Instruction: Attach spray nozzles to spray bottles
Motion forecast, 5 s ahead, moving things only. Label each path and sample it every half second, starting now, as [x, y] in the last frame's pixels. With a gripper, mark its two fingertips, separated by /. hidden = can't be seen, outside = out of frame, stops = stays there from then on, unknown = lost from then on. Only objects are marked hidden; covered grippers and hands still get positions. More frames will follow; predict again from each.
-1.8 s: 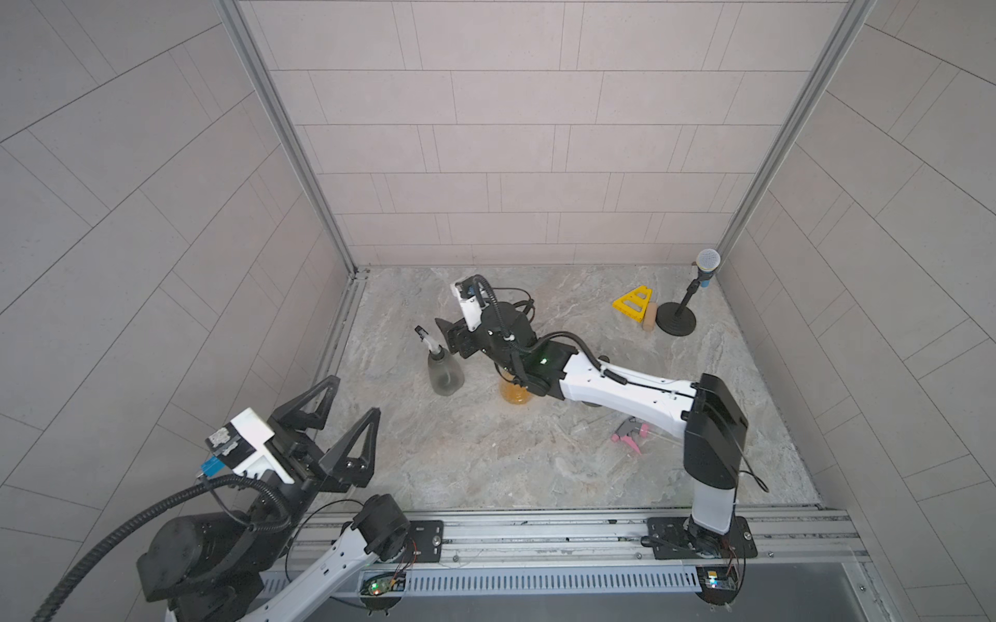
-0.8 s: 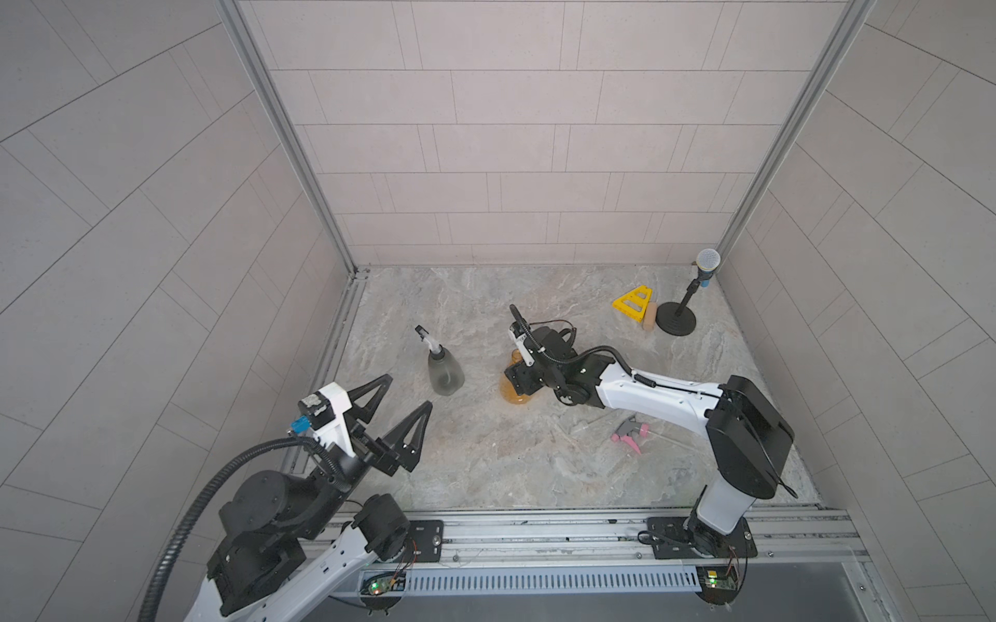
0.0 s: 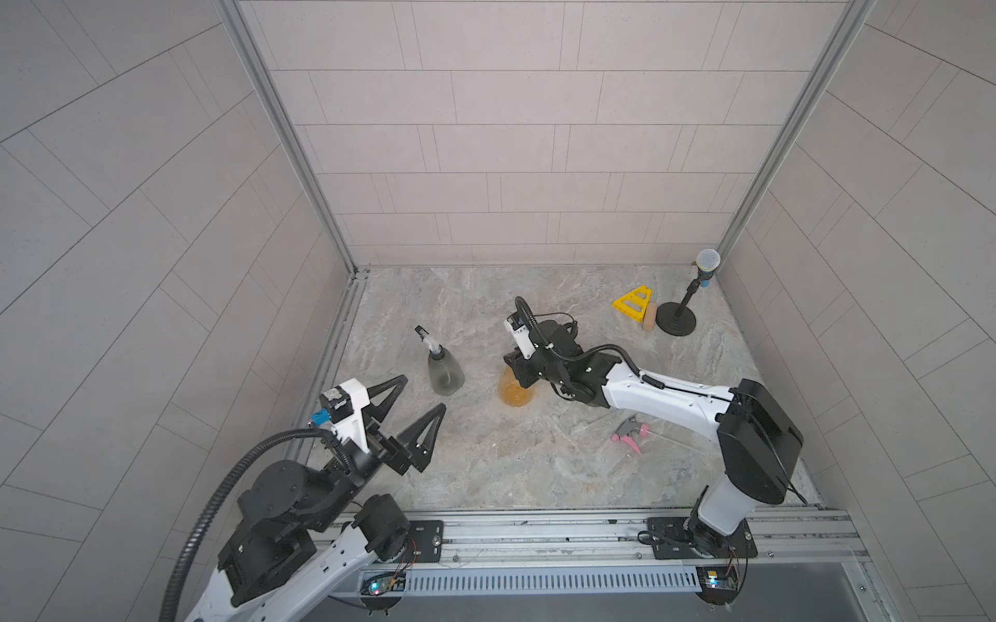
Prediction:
orange translucent bottle: [517, 384] [532, 400] [548, 414] [521, 445] [521, 437] [498, 446] [501, 439] [500, 437] [500, 437] [498, 437] [491, 434]
left gripper: [406, 376]/[445, 404] [420, 378]/[458, 409] [479, 401]/[500, 449] [512, 414]/[524, 462] [510, 417]/[520, 470] [510, 415]/[520, 463] [512, 414]/[521, 463] [507, 415]/[520, 466] [507, 415]/[518, 466] [506, 415]/[518, 467] [499, 414]/[515, 464]
right gripper: [504, 356]/[507, 365] [521, 367]/[524, 376] [557, 367]/[551, 379] [524, 383]/[523, 398] [495, 367]/[495, 383] [478, 381]/[475, 398] [484, 370]/[479, 389] [482, 367]/[479, 387] [482, 367]/[479, 387] [499, 355]/[493, 379] [571, 323]/[557, 360]

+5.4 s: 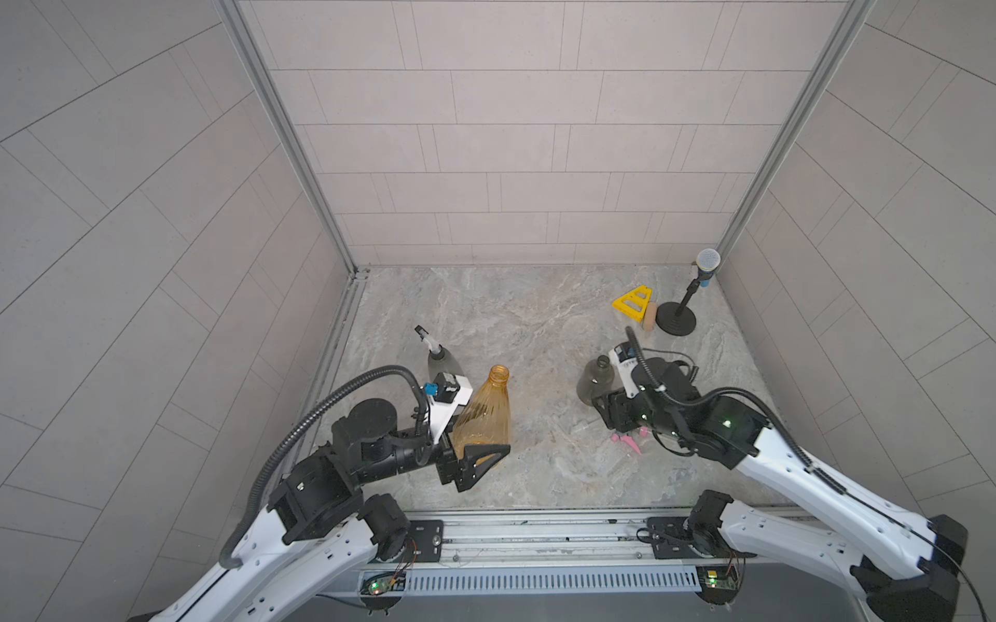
orange translucent bottle: [482, 421] [470, 428] [468, 431] [468, 431] [469, 430] [470, 429] [461, 428] [449, 426] [450, 425] [459, 425] [472, 427]
left gripper: [490, 404]/[510, 448] [479, 409]/[500, 453] [478, 412]/[498, 457] [478, 412]/[498, 457] [479, 412]/[499, 457] [479, 412]/[500, 457] [470, 410]/[491, 454] [458, 408]/[480, 450] [458, 406]/[480, 448] [467, 407]/[488, 450] [481, 408]/[500, 454]
right gripper: [599, 392]/[595, 407] [615, 412]/[613, 437] [619, 404]/[619, 429] [611, 414]/[611, 437] [587, 422]/[586, 442] [547, 422]/[542, 439] [535, 422]/[537, 440] [531, 423]/[542, 444] [531, 424]/[542, 443] [537, 381]/[543, 399] [546, 309]/[545, 329]

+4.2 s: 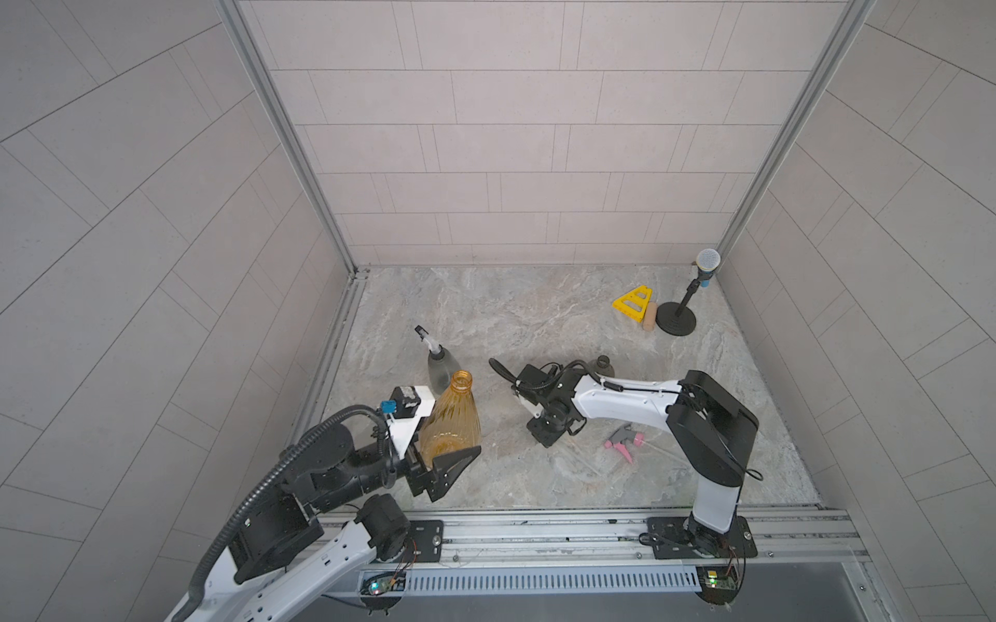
orange translucent bottle: [451, 425] [464, 426] [477, 427] [483, 429] [483, 433] [483, 431] [483, 428] [482, 428] [481, 427] [478, 426] [479, 442]
white spray nozzle: hidden hidden [565, 249] [548, 264] [525, 273] [492, 305] [476, 335] [479, 345] [485, 348] [490, 350] [493, 367]
left gripper: [459, 406]/[481, 448] [473, 407]/[493, 452] [486, 408]/[504, 456] [493, 410]/[510, 458] [492, 413]/[509, 462] [493, 410]/[510, 458] [493, 406]/[510, 455] [492, 406]/[509, 456] [490, 405]/[508, 454] [487, 403]/[506, 453] [489, 413]/[503, 474]
right gripper: [531, 425]/[542, 442] [540, 353]/[543, 371] [550, 281]/[545, 300] [534, 273]/[531, 295] [510, 287]/[509, 310] [484, 318]/[481, 341] [473, 348]/[469, 372] [476, 357]/[473, 383] [486, 361]/[485, 396] [501, 365]/[501, 415] [521, 329]/[524, 387]

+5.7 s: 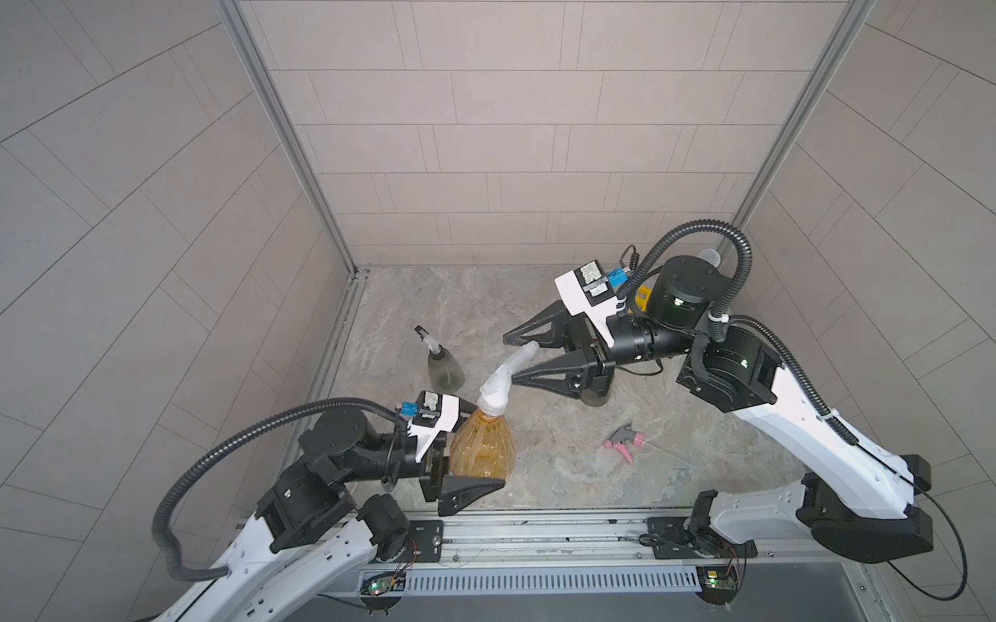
orange translucent bottle: [482, 448] [483, 443] [484, 439] [479, 433] [474, 427] [472, 421] [473, 422] [474, 425] [477, 429] [482, 433] [485, 438]
white spray nozzle: [504, 378] [506, 382] [507, 386] [503, 380] [499, 374] [496, 366] [499, 368] [505, 373] [514, 376] [524, 379] [531, 383]
left gripper: [493, 417]/[506, 482] [492, 417]/[507, 476] [490, 417]/[507, 470] [485, 412]/[505, 460] [480, 408]/[502, 451] [478, 402]/[502, 443] [479, 402]/[503, 444] [482, 404]/[504, 448] [485, 407]/[505, 454] [489, 412]/[505, 463] [491, 416]/[505, 470]
right gripper: [503, 337]/[510, 378] [508, 352]/[512, 380] [514, 367]/[514, 383] [509, 363]/[507, 377] [504, 358]/[501, 371] [491, 351]/[485, 370] [496, 354]/[489, 377] [505, 359]/[499, 387] [517, 364]/[511, 391] [532, 370]/[524, 392] [542, 377]/[534, 395]

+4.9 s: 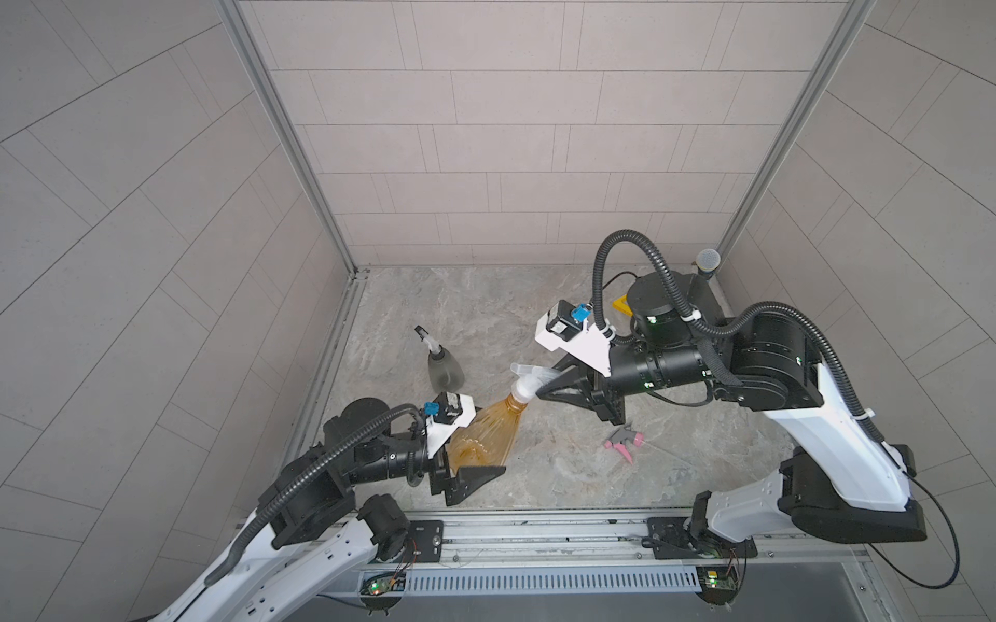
orange translucent bottle: [486, 437] [483, 443] [479, 447] [471, 440] [470, 432] [470, 424] [471, 415] [485, 401] [513, 403] [530, 419] [534, 428]
white spray nozzle: [532, 381] [527, 392] [520, 401] [509, 393] [507, 383] [508, 374] [506, 363] [508, 339] [533, 339] [557, 362] [561, 374]
left gripper: [492, 415]/[506, 470] [490, 418]/[503, 474] [487, 419]/[500, 477] [478, 416]/[496, 465] [477, 409]/[497, 454] [478, 402]/[500, 446] [477, 393]/[501, 436] [487, 382]/[515, 422] [515, 385]/[542, 427] [536, 397]/[558, 447] [540, 405]/[560, 456]
right gripper: [543, 375]/[535, 393] [537, 388]/[531, 405] [533, 397]/[526, 414] [520, 389]/[512, 406] [519, 379]/[507, 404] [523, 368]/[505, 401] [535, 360]/[518, 399] [571, 352]/[557, 404] [612, 345]/[598, 401] [595, 337]/[582, 386] [553, 350]/[546, 385]

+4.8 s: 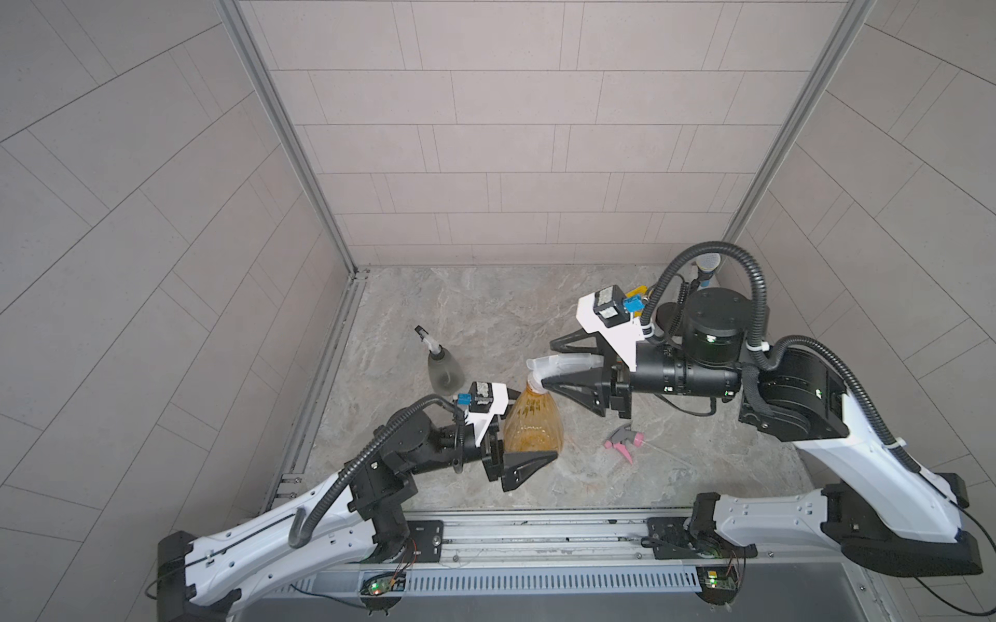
white spray nozzle: [560, 370] [562, 380] [563, 391] [563, 393] [562, 389] [556, 383] [546, 382] [539, 382] [542, 374] [545, 377] [551, 388]
left gripper: [538, 401]/[559, 454] [542, 410]/[562, 460] [546, 419]/[565, 466] [546, 421]/[565, 466] [542, 417]/[560, 460] [535, 411]/[556, 452] [529, 409]/[551, 449] [524, 407]/[548, 447] [524, 401]/[551, 438] [526, 402]/[552, 441] [529, 411]/[552, 456]
right gripper: [549, 344]/[542, 383] [558, 359]/[552, 388] [567, 375]/[562, 393] [571, 380]/[566, 395] [571, 379]/[564, 390] [566, 374]/[558, 384] [555, 373]/[547, 384] [548, 374]/[538, 388] [555, 371]/[538, 393] [559, 372]/[539, 399] [569, 380]/[553, 406]

